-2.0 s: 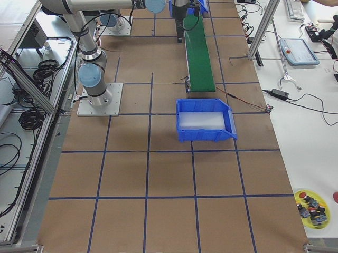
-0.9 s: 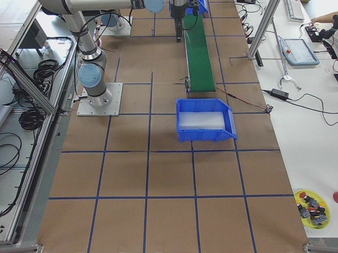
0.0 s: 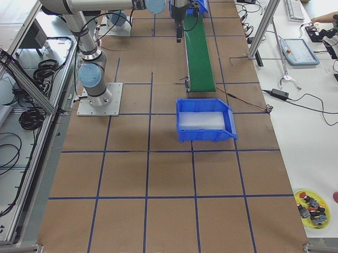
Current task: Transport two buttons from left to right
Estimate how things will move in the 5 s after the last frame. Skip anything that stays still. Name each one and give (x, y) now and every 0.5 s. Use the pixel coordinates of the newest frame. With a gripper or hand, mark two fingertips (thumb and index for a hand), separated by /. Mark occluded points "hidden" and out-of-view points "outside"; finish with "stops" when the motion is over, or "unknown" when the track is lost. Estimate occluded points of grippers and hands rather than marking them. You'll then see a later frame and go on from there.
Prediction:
robot's left gripper: outside outside outside outside outside/(179, 3) (178, 1)/(178, 6) (178, 2)/(178, 7) (178, 4)/(178, 6) outside/(179, 1) outside outside

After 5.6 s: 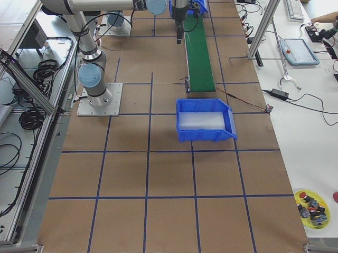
yellow-capped push button: hidden hidden hidden hidden (194, 24) (195, 25) (195, 27) (195, 29) (196, 31) (196, 32) (196, 34)
robot's left gripper: outside (196, 0)/(196, 3) (196, 13)/(196, 15) (195, 19)/(194, 22) (194, 14)/(194, 20) outside/(195, 1) outside outside outside outside outside/(192, 5)

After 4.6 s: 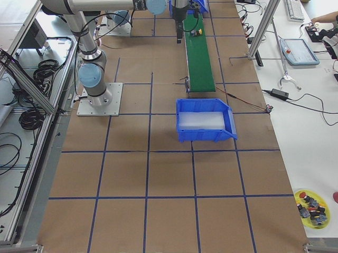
yellow-capped push button: (196, 33) (196, 35) (196, 36) (197, 38) (197, 40) (197, 42) (198, 44) (198, 46) (198, 48) (199, 50) (199, 52)
robot's left gripper: outside outside/(192, 5) (191, 2)/(191, 8) (191, 3)/(191, 6) outside/(191, 1) outside outside outside (194, 2)/(195, 4) (195, 12)/(195, 14) (195, 14)/(195, 17)

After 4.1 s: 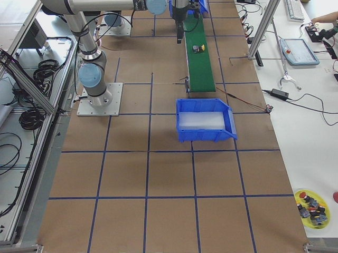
yellow-capped push button: (199, 49) (199, 51) (199, 53) (199, 55) (200, 57) (200, 60) (201, 62) (201, 65) (201, 66) (201, 68) (204, 72)
human hand: (314, 23)/(311, 22) (314, 23)/(311, 22) (314, 23)/(311, 22) (314, 23)/(311, 22) (314, 23)/(311, 22) (314, 24)/(311, 22) (308, 19)/(304, 19) (286, 3)/(281, 3) (284, 4)/(280, 5) (283, 5)/(279, 6) (281, 5)/(278, 7)
robot's left gripper: (195, 5)/(195, 7) (195, 14)/(195, 16) (195, 15)/(195, 17) (196, 7)/(197, 13) outside/(195, 1) outside outside stops
robot's right gripper: (178, 33)/(179, 43) (178, 33)/(179, 43) (178, 33)/(179, 43) (178, 33)/(179, 43) (180, 37)/(181, 47) (191, 43)/(192, 54) (198, 46)/(199, 57) (200, 54)/(201, 64) (202, 59)/(203, 69) (201, 64)/(202, 74) (201, 68)/(202, 73)

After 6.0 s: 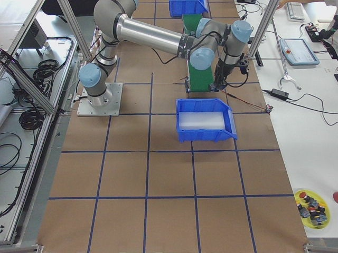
yellow-capped push button: (217, 86) (209, 98) (202, 109) (195, 118) (194, 120) (193, 121) stops
red-capped push button: hidden hidden hidden (197, 39) (197, 41) (197, 43) (198, 45) (198, 48) (198, 50) (199, 52) (199, 54)
robot's right gripper: (216, 84)/(217, 89) (207, 105)/(208, 111) (200, 112)/(200, 118) (195, 117)/(195, 123) (192, 120)/(192, 126) (194, 115)/(194, 127) (203, 103)/(202, 116) (209, 72)/(211, 84) (207, 47)/(208, 57) stops

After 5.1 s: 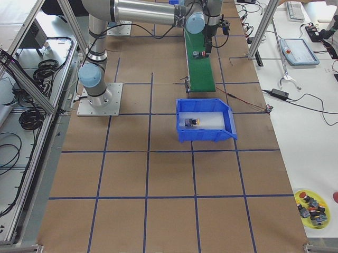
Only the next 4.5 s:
red-capped push button: (199, 55) (199, 57) (200, 59) (200, 61) (200, 64) (200, 66) (201, 67) (201, 68) (205, 71) (214, 80)
robot's right gripper: (205, 47)/(206, 57) (206, 50)/(207, 60) (206, 51)/(207, 61) (202, 51)/(203, 61) (201, 53)/(202, 63) (204, 58)/(205, 68) (202, 63)/(203, 73) (200, 69)/(200, 75) (204, 67)/(204, 72) (215, 84)/(216, 90)

